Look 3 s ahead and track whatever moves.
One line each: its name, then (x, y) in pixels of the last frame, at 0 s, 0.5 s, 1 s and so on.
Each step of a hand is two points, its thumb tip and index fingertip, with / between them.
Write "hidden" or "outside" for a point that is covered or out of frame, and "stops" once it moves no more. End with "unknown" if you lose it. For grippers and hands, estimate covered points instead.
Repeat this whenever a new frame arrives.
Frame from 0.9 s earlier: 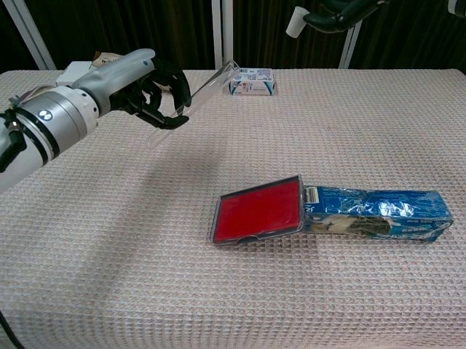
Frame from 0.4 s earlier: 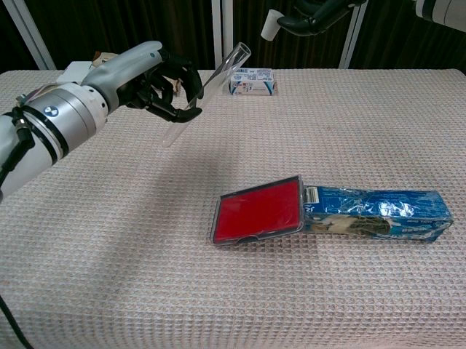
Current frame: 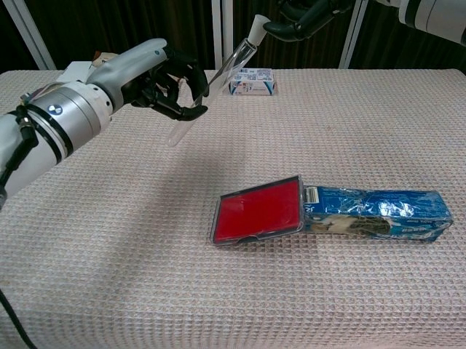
clear test tube: (211, 94) (213, 88) (208, 80) (198, 79) (184, 96) (162, 136) (162, 154)
white stopper: (258, 30) (245, 25) (239, 24) (241, 36) (245, 70) (224, 127) (223, 147)
left hand: (205, 108)/(205, 94) (210, 104)/(210, 89) (206, 95)/(206, 79) (200, 91)/(200, 74) (191, 105)/(193, 88) (170, 144)/(174, 128) (170, 163)/(178, 146)
right hand: (265, 26)/(256, 11) (252, 23)/(244, 8) (245, 22)/(236, 8) (247, 39)/(235, 14) (271, 71)/(248, 6) (331, 75)/(319, 1) (374, 79)/(357, 6)

